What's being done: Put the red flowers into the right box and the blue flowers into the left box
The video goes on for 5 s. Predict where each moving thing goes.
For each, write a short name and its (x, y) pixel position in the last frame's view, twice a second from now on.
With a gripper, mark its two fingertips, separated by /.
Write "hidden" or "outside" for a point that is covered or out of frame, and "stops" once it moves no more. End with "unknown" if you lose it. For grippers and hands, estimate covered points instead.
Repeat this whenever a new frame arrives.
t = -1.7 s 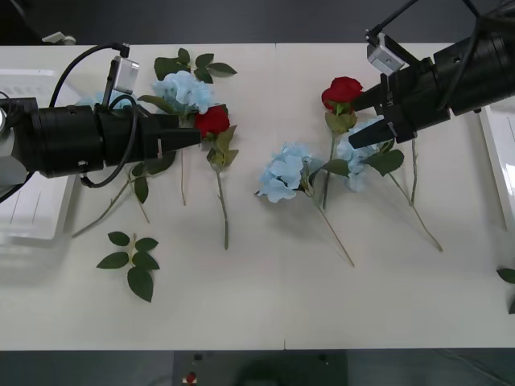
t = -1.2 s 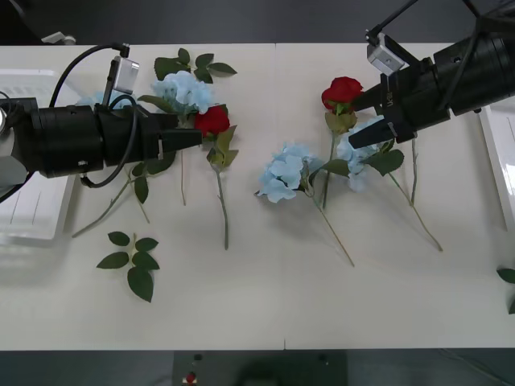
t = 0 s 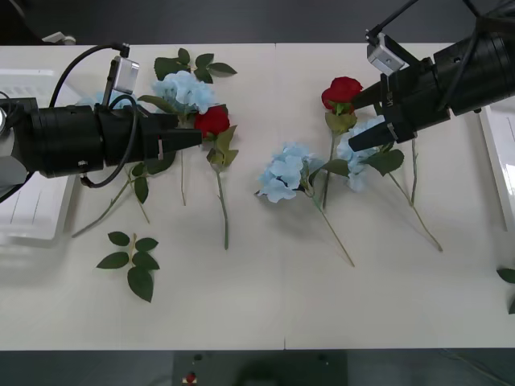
blue hydrangea: (115, 135) (115, 135) (115, 135) (115, 135) (115, 135) (116, 135) (118, 136) (121, 137) (85, 104) (14, 55) hidden
red rose: (413, 122) (413, 122) (413, 122) (413, 122) (413, 122) (413, 123) (416, 124) (418, 126) (462, 112) (512, 105) hidden
robot's left gripper: (199, 135)/(178, 120) (201, 155)/(181, 142) (139, 147)/(121, 147) (98, 127)/(73, 139) (126, 159)/(95, 163) (128, 152)/(93, 159) (139, 152)/(104, 158) (128, 153)/(124, 154) (94, 133)/(93, 133) outside outside
robot's right gripper: (351, 141)/(353, 105) (353, 181)/(353, 149) (402, 119)/(437, 120) (427, 104)/(468, 117) (405, 118)/(444, 128) (405, 120)/(445, 129) (412, 128)/(435, 133) (424, 136)/(424, 136) (485, 111)/(486, 111) outside outside

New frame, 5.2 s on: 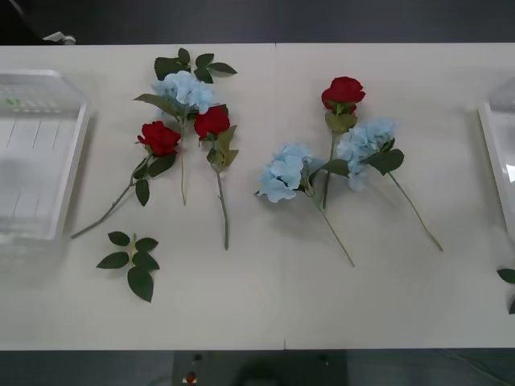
red rose: (143, 167) (143, 167) (143, 167) (143, 167) (143, 167) (143, 167) (146, 163) (132, 110) (174, 68) (275, 67) (313, 68)
blue hydrangea: (379, 163) (379, 163) (379, 163) (379, 163) (379, 163) (377, 164) (374, 164) (395, 87) (415, 77) (439, 125) (428, 166)
robot's left gripper: outside outside outside (10, 99)/outside (147, 153)/(109, 152) (159, 172)/(127, 164) (141, 165)/(141, 165) (132, 115)/(131, 115) (163, 69)/(163, 69) (265, 61)/(265, 62) (307, 64)/(307, 64)
robot's right gripper: outside outside (478, 132)/outside (437, 152)/(470, 123) (403, 190)/(427, 159) (372, 196)/(394, 173) (383, 184)/(384, 183) (395, 121)/(395, 121) (404, 99)/(404, 99) (438, 146)/(438, 146) (438, 170)/(444, 167)

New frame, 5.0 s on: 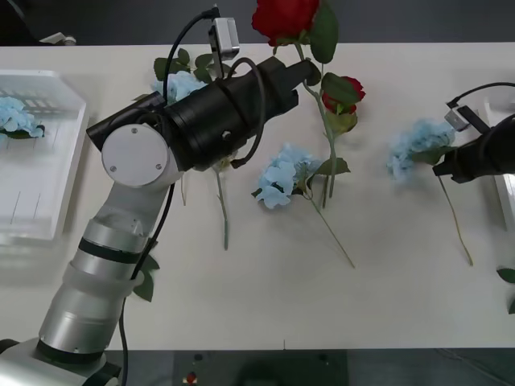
red rose: (313, 68) (328, 78) (331, 79) (331, 79) (331, 79) (330, 79) (339, 79) (391, 77) (443, 76) (501, 53) hidden
robot's left gripper: (307, 64)/(307, 64) (330, 80)/(329, 80) (331, 80)/(331, 80) (330, 80)/(330, 80) (330, 80)/(330, 80) (330, 79)/(329, 80) (329, 79)/(329, 80) (319, 78)/(311, 84) (225, 123)/(204, 131) (157, 142)/(124, 138) (181, 136)/(144, 134)
robot's right gripper: (438, 170)/(444, 167) (441, 169)/(460, 151) (477, 136)/(477, 126) (453, 178)/(444, 162) (373, 185)/(372, 170) (317, 164)/(324, 151) (310, 149)/(313, 146) (313, 145)/(313, 145) (364, 138)/(364, 138) outside outside

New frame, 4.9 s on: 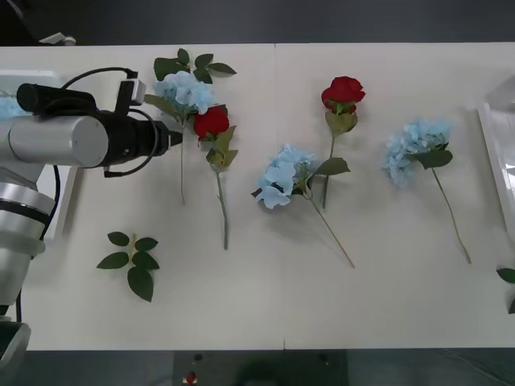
blue hydrangea: (426, 166) (426, 166) (426, 166) (426, 166) (425, 166) (424, 167) (424, 167) (423, 167) (425, 146) (398, 79) (328, 44)
blue hydrangea: (180, 113) (180, 113) (180, 113) (181, 113) (173, 105) (135, 72) hidden hidden (6, 166) (18, 164) (25, 172)
robot's left gripper: (179, 137)/(142, 136) (189, 130)/(153, 129) (200, 137)/(168, 134) (185, 139)/(178, 139) (180, 139)/(180, 139) (100, 87)/(100, 87) outside outside outside outside (122, 124)/(95, 115)
robot's right gripper: outside outside outside (504, 166)/outside (436, 170)/(470, 158) (417, 191)/(452, 177) (419, 191)/(455, 177) (424, 194)/(438, 187) (435, 172)/(435, 172) (412, 105)/(412, 105) (313, 69)/(313, 69)

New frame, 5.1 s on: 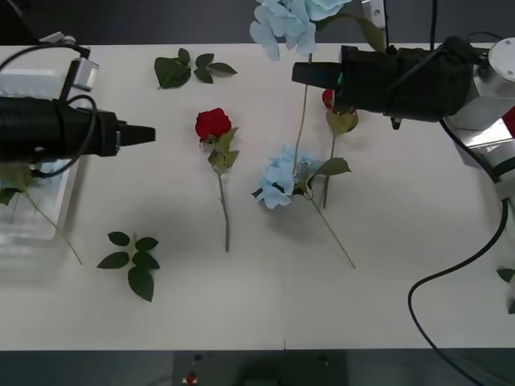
blue hydrangea: (308, 42) (257, 41) (247, 37) (247, 37) (247, 37) (219, 34) (48, 34) (29, 64) (10, 95) (4, 106) (5, 105)
robot's left gripper: (151, 133)/(126, 126) (215, 152)/(198, 138) (244, 141)/(223, 121) (260, 133)/(250, 126) (269, 139)/(268, 139) (244, 139)/(243, 139) (82, 120)/(82, 120) outside outside outside outside
robot's right gripper: (294, 68)/(294, 68) (241, 70)/(241, 70) (232, 66)/(232, 66) (233, 64)/(233, 64) (233, 64)/(233, 64) (229, 64)/(239, 59) (253, 71)/(267, 61) (306, 73)/(330, 75) (334, 91)/(366, 97) (334, 116)/(368, 121) (330, 126)/(363, 131)

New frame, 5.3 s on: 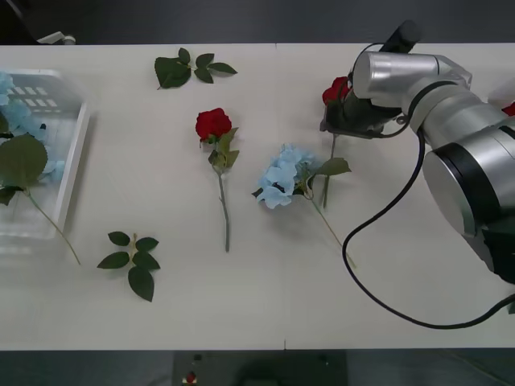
red rose: (340, 123) (338, 124) (335, 125) (396, 105) (457, 85) (494, 72) hidden hidden hidden hidden hidden
red rose: (219, 157) (219, 157) (219, 157) (219, 157) (219, 157) (218, 150) (217, 133) (216, 116) (186, 80) (260, 71) (314, 66)
robot's left gripper: outside (147, 111)/(135, 101) (231, 179)/(213, 161) (233, 188)/(208, 176) (228, 177)/(201, 171) (232, 179)/(215, 174) (222, 177)/(221, 177) (214, 141)/(214, 141) (184, 112)/(184, 113) (269, 103)/(268, 103) (329, 95)/(329, 95)
robot's right gripper: (325, 127)/(357, 132) (327, 124)/(356, 130) (331, 133)/(335, 133) (334, 132)/(334, 132) (401, 110)/(401, 110) outside outside outside outside outside (459, 124)/(475, 121)

